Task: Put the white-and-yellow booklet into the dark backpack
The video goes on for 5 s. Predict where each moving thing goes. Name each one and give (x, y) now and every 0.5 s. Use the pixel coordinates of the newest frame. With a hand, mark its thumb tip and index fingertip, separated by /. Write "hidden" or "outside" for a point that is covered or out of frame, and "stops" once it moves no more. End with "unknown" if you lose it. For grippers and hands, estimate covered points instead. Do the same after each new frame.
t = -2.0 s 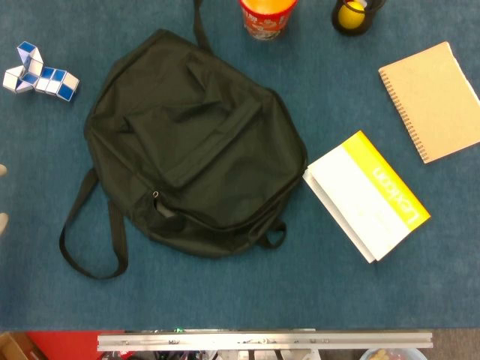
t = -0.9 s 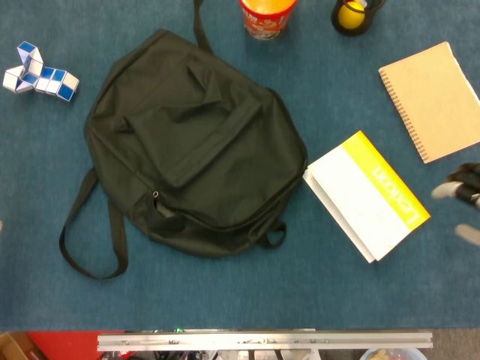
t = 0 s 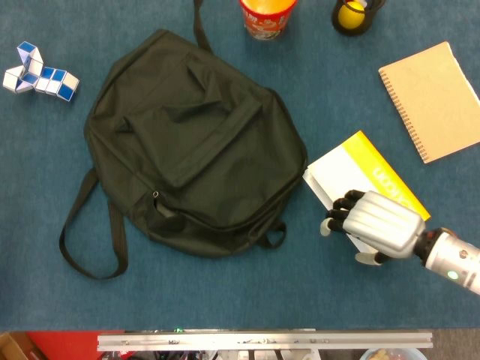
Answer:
white-and-yellow booklet: (367, 196) (368, 191) (391, 155) (392, 155) (392, 155) (392, 155) (392, 155) (392, 155) (391, 155) (382, 153) (364, 143)
tan spiral notebook: (437, 103) (437, 103) (447, 95) stops
right robot hand: (358, 257)/(324, 232) (356, 230)/(325, 206) (380, 183)/(357, 152) (437, 183)/(401, 139) (474, 180)/(426, 129) (470, 182)/(422, 133) (460, 182)/(413, 135) (455, 182)/(408, 136) (448, 188)/(401, 143) (429, 195)/(382, 153) (397, 197)/(349, 159)

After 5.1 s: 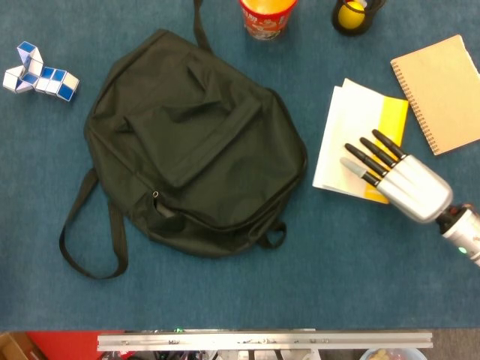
white-and-yellow booklet: (360, 141) (355, 137) (355, 137) (355, 137) (355, 137) (352, 136) (343, 133) (326, 129) (304, 127) (304, 128) (314, 119)
right robot hand: (390, 197)/(342, 160) (355, 200)/(310, 155) (385, 180)/(342, 132) (399, 159)/(357, 110) (394, 153)/(353, 107) (386, 147)/(347, 105) (376, 141)/(340, 104) (363, 137)/(331, 106) (346, 133)/(322, 111) (342, 133)/(329, 121) (349, 129)/(339, 117)

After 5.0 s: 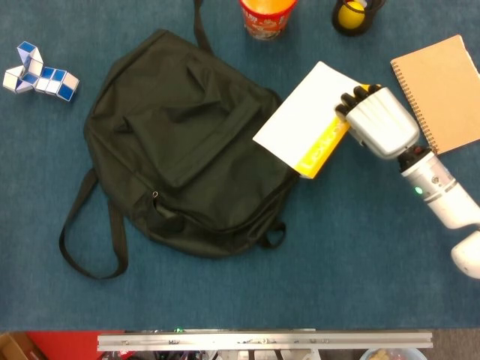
white-and-yellow booklet: (314, 119) (327, 110) (343, 88) (367, 65) (425, 40) (449, 32) (458, 33) (466, 31) (475, 25) stops
left robot hand: outside outside outside (23, 224)/(33, 178) (97, 236)/(124, 198) (152, 241)/(192, 200) (182, 239)/(228, 193) (200, 232)/(239, 190) (213, 214)/(235, 182) (215, 191)/(215, 184) (207, 181)/(205, 172)
right robot hand: (349, 129)/(339, 117) (359, 118)/(350, 106) (374, 106)/(368, 93) (405, 92)/(401, 76) (474, 72)/(470, 58) outside outside outside outside outside outside

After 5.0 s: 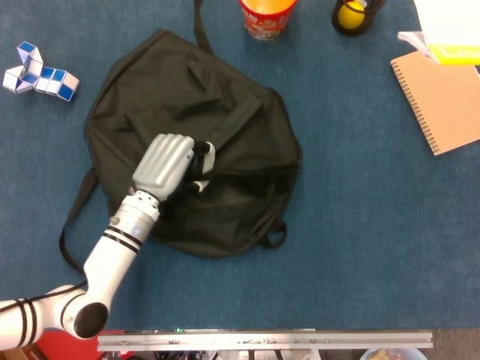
white-and-yellow booklet: (477, 23) (443, 61) (407, 121) (354, 179) (305, 182) (293, 176) (271, 174) (250, 168) (238, 151) (227, 153) (218, 152)
dark backpack: (192, 146) (191, 144) (191, 142) (190, 142) (189, 142) (189, 142) (187, 144) (184, 147) stops
left robot hand: (207, 181)/(205, 172) (176, 142)/(167, 139) (164, 139)/(154, 137) (163, 141)/(150, 140) (162, 145)/(149, 144) (161, 148)/(148, 147) (162, 155)/(148, 154) (165, 164)/(151, 162) (170, 167)/(157, 166) (168, 167)/(155, 165) (166, 169)/(151, 167)
right robot hand: outside outside (445, 137)/(440, 122) (390, 178)/(389, 159) (344, 181)/(346, 163) (329, 176)/(332, 163) (305, 173)/(309, 163) (282, 164)/(286, 157) (268, 151)/(274, 145) (257, 153)/(262, 147) (247, 149)/(253, 142)

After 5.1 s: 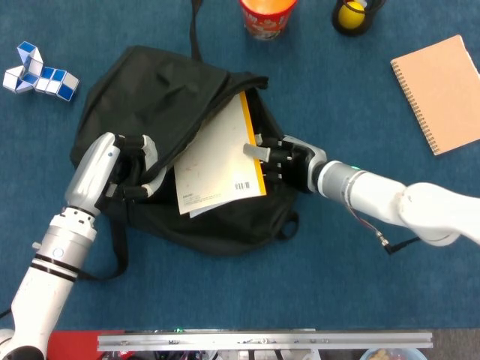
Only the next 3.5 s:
white-and-yellow booklet: (216, 151) (213, 153) (216, 157) (218, 162) (217, 163) (217, 164) hidden hidden
left robot hand: (165, 169)/(151, 167) (164, 171)/(151, 169) (165, 175)/(152, 172) (169, 189)/(157, 184) (179, 220)/(179, 197) (187, 234)/(209, 163) (153, 198)/(163, 119) (70, 161)/(69, 92)
right robot hand: (245, 148)/(251, 141) (249, 150)/(246, 125) (265, 166)/(253, 128) (299, 176)/(277, 126) (361, 164)/(334, 107) (415, 154)/(394, 92) (452, 139)/(432, 82) outside

